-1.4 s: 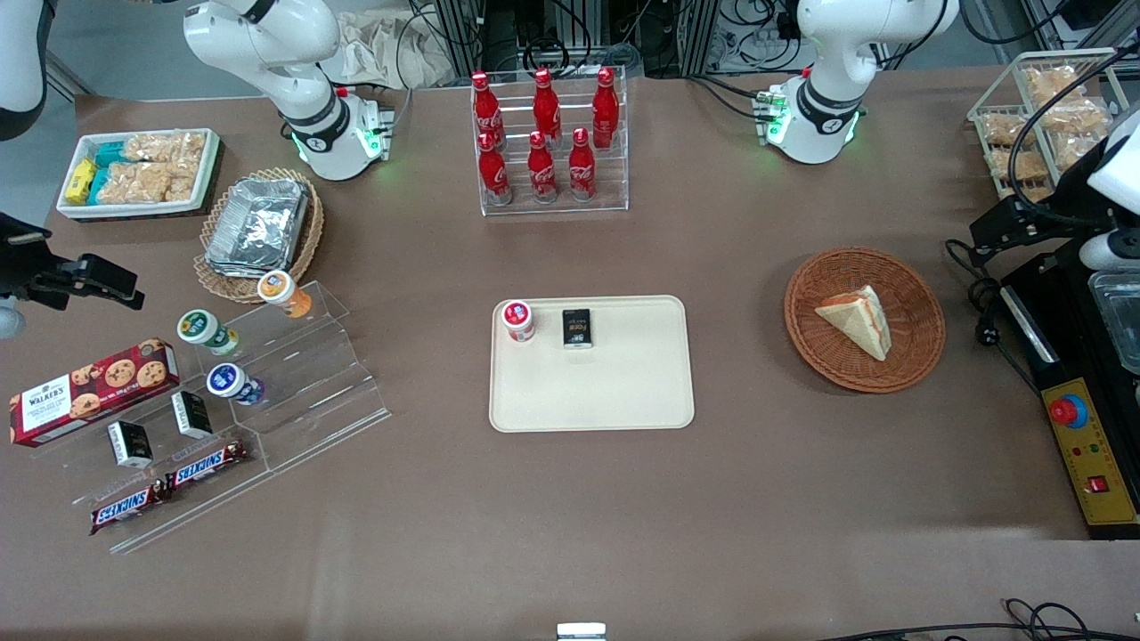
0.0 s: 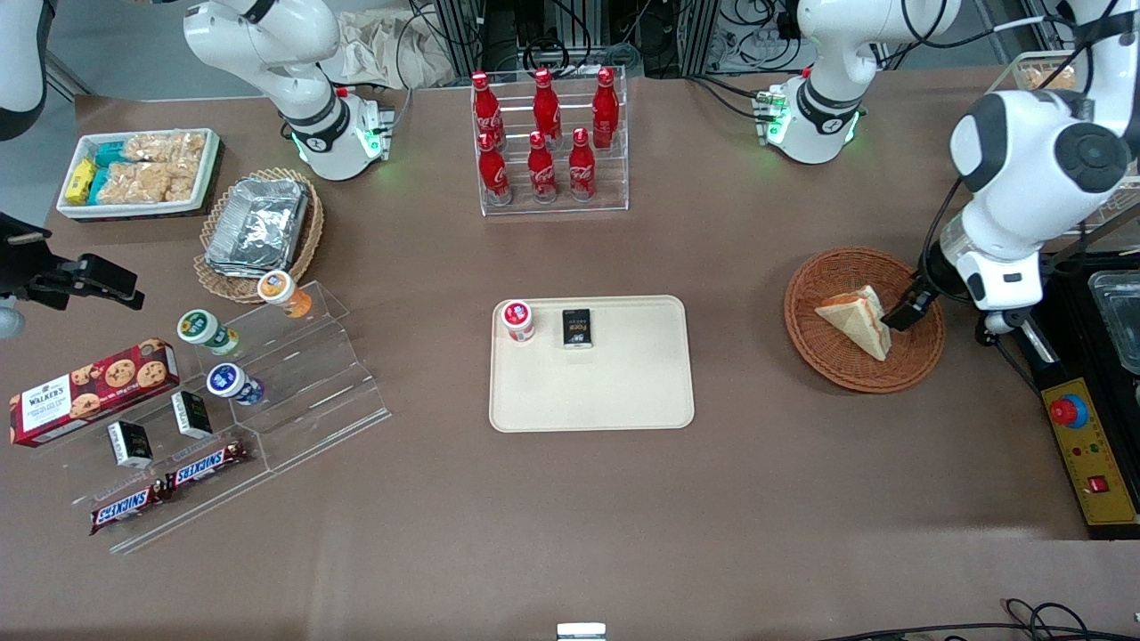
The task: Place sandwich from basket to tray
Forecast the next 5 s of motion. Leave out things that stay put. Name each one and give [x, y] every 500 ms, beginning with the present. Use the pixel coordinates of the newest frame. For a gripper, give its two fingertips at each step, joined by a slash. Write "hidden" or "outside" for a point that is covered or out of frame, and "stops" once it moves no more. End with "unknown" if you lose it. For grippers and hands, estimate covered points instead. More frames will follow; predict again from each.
triangular sandwich: [859, 320] [859, 320] [859, 320] [857, 323] [865, 320] [884, 308] [869, 299] [776, 304] [675, 348] [658, 375] [661, 372]
gripper: [890, 325]/[915, 285] [861, 326]/[881, 288] [849, 331]/[870, 294] [848, 327]/[861, 304] [858, 324]/[858, 324] [874, 320]/[874, 320] [867, 307]/[867, 307] [757, 281]/[757, 281] [644, 328]/[644, 328] [632, 359]/[632, 359] [638, 357]/[638, 357]

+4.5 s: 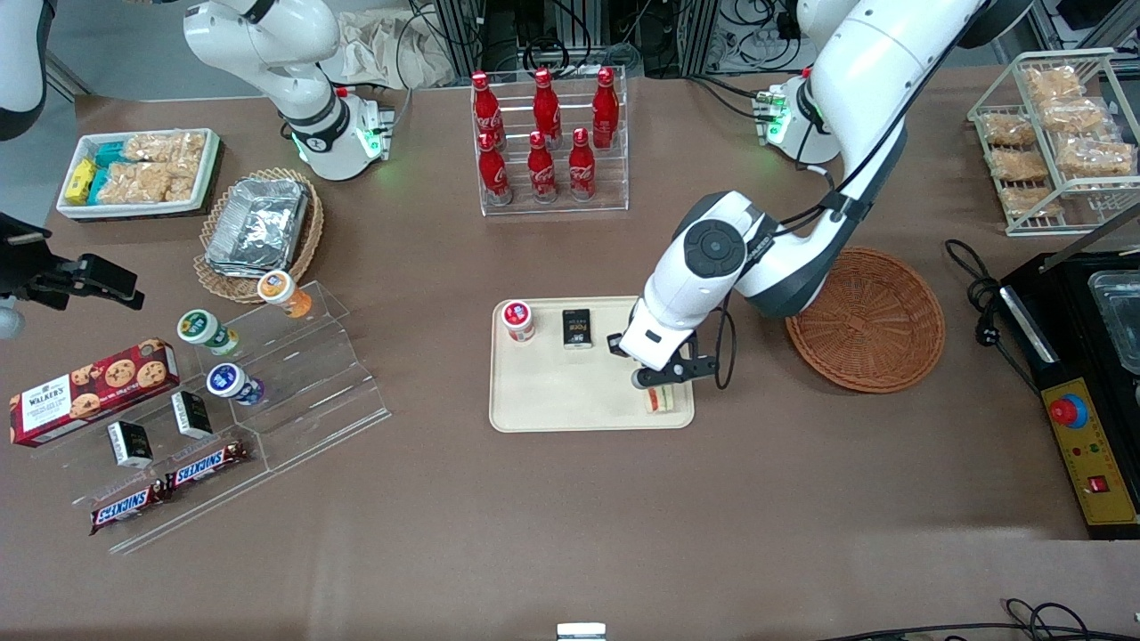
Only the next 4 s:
gripper: [632, 359]/[632, 359] [637, 357]/[637, 357] [633, 358]/[643, 356] [619, 362]/[661, 356] [637, 386]/[690, 370] [740, 361]/[802, 335] [879, 291]/[949, 271] [939, 248]/[1012, 246] unknown

